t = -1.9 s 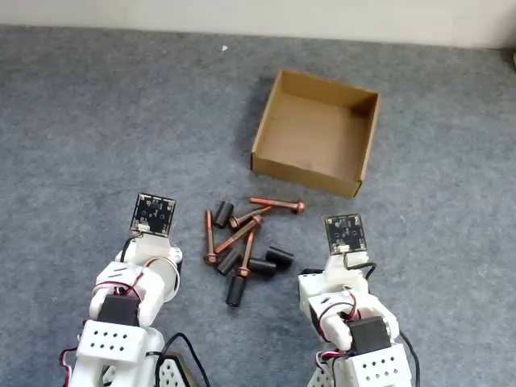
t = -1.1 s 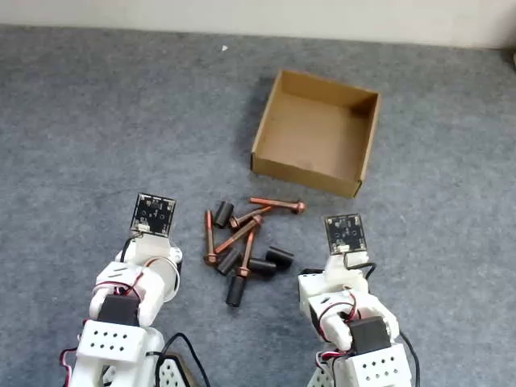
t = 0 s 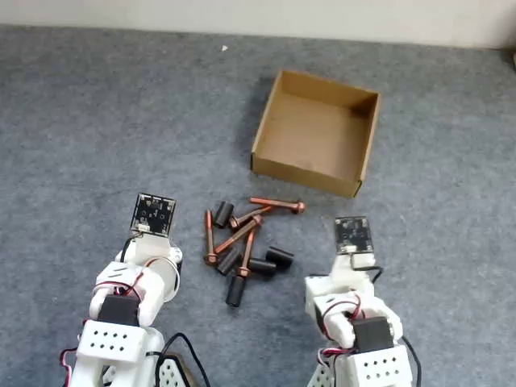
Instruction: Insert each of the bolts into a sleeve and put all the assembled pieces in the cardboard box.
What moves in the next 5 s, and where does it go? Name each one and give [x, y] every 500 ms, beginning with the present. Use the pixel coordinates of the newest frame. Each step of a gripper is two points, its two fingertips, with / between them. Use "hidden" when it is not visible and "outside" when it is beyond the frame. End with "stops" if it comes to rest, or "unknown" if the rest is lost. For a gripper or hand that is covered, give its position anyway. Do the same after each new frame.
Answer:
left gripper: [150, 255]/[160, 256] [150, 255]/[160, 256] [150, 255]/[160, 256] [150, 255]/[160, 256] [150, 255]/[160, 256] [150, 255]/[160, 256] [150, 255]/[160, 256] [152, 255]/[162, 257] [157, 256]/[167, 258] [169, 236]/[181, 251] [182, 211]/[197, 240]
right gripper: [337, 277]/[347, 277] [334, 265]/[350, 259] [304, 258]/[326, 244] [275, 263]/[295, 247] [275, 259]/[291, 246] [297, 250]/[312, 240] [325, 249]/[341, 243] [332, 254]/[349, 251] [338, 253]/[355, 250] [352, 252]/[369, 251] [367, 251]/[384, 252]

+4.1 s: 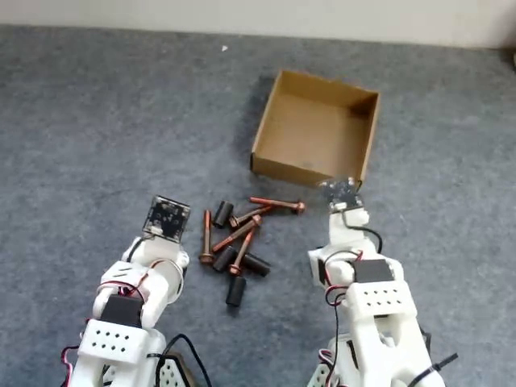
copper bolt: [278, 204] [278, 204] [278, 204] [278, 204] hidden hidden hidden hidden hidden hidden [193, 155]
left gripper: [158, 256]/[168, 259] [171, 231]/[184, 248] [194, 206]/[207, 236] [247, 188]/[253, 219] [262, 193]/[266, 214] [278, 198]/[279, 210] [277, 180]/[279, 189] [258, 157]/[264, 165] [226, 151]/[238, 155] [194, 144]/[212, 145] [176, 144]/[197, 140]
right gripper: [339, 252]/[356, 250] [355, 251]/[372, 251] [369, 251]/[386, 253] [380, 250]/[397, 254] [385, 250]/[402, 255] [391, 251]/[407, 257] [393, 251]/[409, 257] [373, 244]/[390, 248] [323, 226]/[340, 225] [272, 209]/[291, 202] [241, 200]/[260, 189]

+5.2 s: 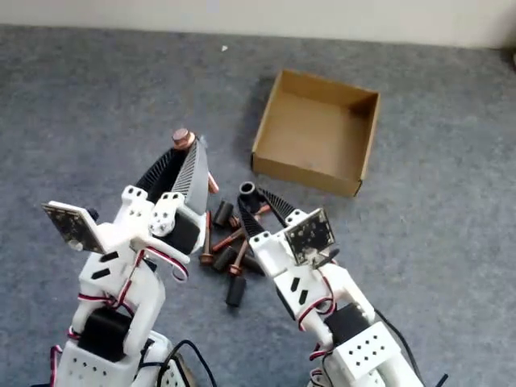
black sleeve: [250, 195] [238, 200] [237, 200] [237, 200] [237, 200] [245, 195] [249, 193] [260, 187] [279, 196] [298, 188] [317, 136]
copper bolt: [198, 160] [220, 173] [223, 175] [219, 173] [216, 171] [230, 177] [246, 185] [260, 184] [280, 195] [299, 186] [318, 136]
left gripper: [177, 148]/[198, 141] [202, 159]/[221, 152] [205, 160]/[225, 154] [200, 158]/[220, 151] [196, 156]/[216, 150] [210, 166]/[232, 163] [219, 180]/[248, 185] [200, 183]/[237, 188] [151, 190]/[179, 188] [129, 211]/[152, 210] [129, 222]/[153, 223]
right gripper: [240, 201]/[260, 190] [228, 206]/[244, 190] [227, 207]/[243, 189] [227, 208]/[243, 190] [226, 208]/[243, 190] [237, 203]/[252, 185] [242, 197]/[260, 181] [252, 189]/[271, 176] [270, 195]/[288, 187] [289, 186]/[308, 181] [308, 138]/[327, 135]

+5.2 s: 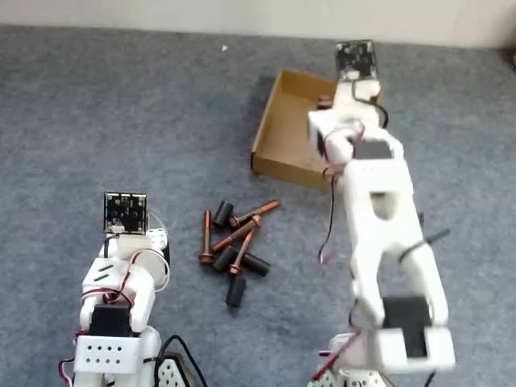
black sleeve: [325, 109] hidden hidden hidden [352, 157] stops
copper bolt: [326, 110] [339, 123] hidden hidden [352, 161] stops
black sleeve: [223, 214] [223, 214] [223, 214] [223, 214] [223, 214] [223, 214] [223, 214] [223, 214] hidden hidden [337, 210]
left gripper: [129, 222]/[153, 223] [129, 222]/[153, 223] [125, 222]/[149, 223] [118, 222]/[142, 222] [113, 222]/[137, 221] [112, 222]/[136, 221] [112, 222]/[136, 221] [112, 222]/[136, 221] [112, 222]/[136, 221] [112, 222]/[137, 221] [115, 220]/[142, 228]
right gripper: [317, 113]/[335, 110] [338, 141]/[356, 142] [340, 146]/[362, 147] [306, 145]/[332, 144] [232, 176]/[259, 173] [211, 201]/[237, 198] [214, 212]/[237, 210] [219, 210]/[236, 209] [240, 193]/[258, 191] [297, 211]/[315, 210] [321, 209]/[341, 215]

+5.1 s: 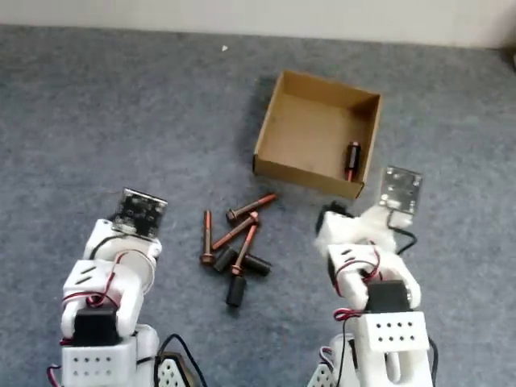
black sleeve: [337, 210] [376, 209] [389, 211] [390, 210] [390, 210] [390, 210] [390, 210] [394, 207] [360, 200] [295, 205] [251, 212]
copper bolt: [236, 231] [236, 231] hidden hidden [236, 231] hidden hidden hidden [219, 194] [203, 178] [228, 188]
copper bolt: [207, 238] [207, 238] hidden [207, 238] hidden hidden [191, 237] hidden hidden hidden [191, 237]
left gripper: [115, 219]/[143, 229] [167, 222]/[189, 242] [218, 220]/[233, 240] [234, 216]/[246, 232] [240, 215]/[250, 228] [241, 213]/[249, 225] [241, 212]/[248, 221] [236, 205]/[245, 213] [213, 184]/[230, 190] [195, 170]/[215, 174] [218, 181]/[237, 186]
right gripper: [326, 209]/[347, 216] [364, 206]/[384, 217] [377, 208]/[396, 219] [379, 207]/[397, 219] [379, 207]/[397, 219] [379, 207]/[397, 219] [379, 207]/[397, 219] [383, 203]/[402, 214] [349, 199]/[370, 202] [284, 206]/[305, 202] [241, 216]/[260, 205]

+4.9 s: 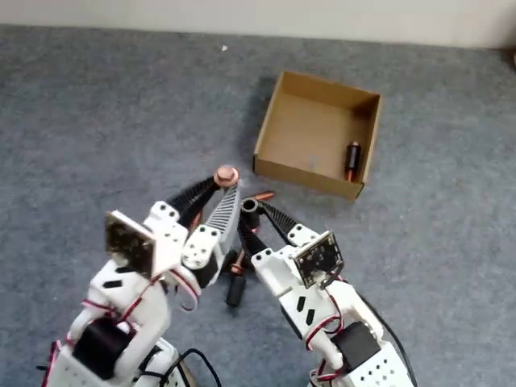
black sleeve: [251, 211] [250, 215] [249, 218] [246, 218] [247, 219] [253, 214] [259, 211] [272, 211] [285, 210] [297, 213] [302, 211]
copper bolt: [227, 188] [233, 188] [240, 189] [239, 186] [239, 189] [244, 194] [258, 202] [271, 204] [285, 205] [297, 210] [302, 208]
left gripper: [217, 181]/[236, 186] [223, 181]/[242, 187] [230, 181]/[249, 188] [227, 177]/[246, 184] [228, 181]/[247, 187] [232, 186]/[251, 193] [240, 197]/[255, 205] [203, 193]/[215, 199] [165, 188]/[176, 193] [140, 205]/[151, 208] [135, 224]/[146, 226]
right gripper: [241, 215]/[260, 204] [240, 219]/[258, 207] [240, 224]/[256, 211] [237, 223]/[252, 209] [238, 224]/[253, 210] [244, 219]/[260, 203] [251, 215]/[269, 201] [263, 211]/[283, 200] [275, 208]/[296, 200] [286, 209]/[308, 204] [290, 207]/[312, 203]

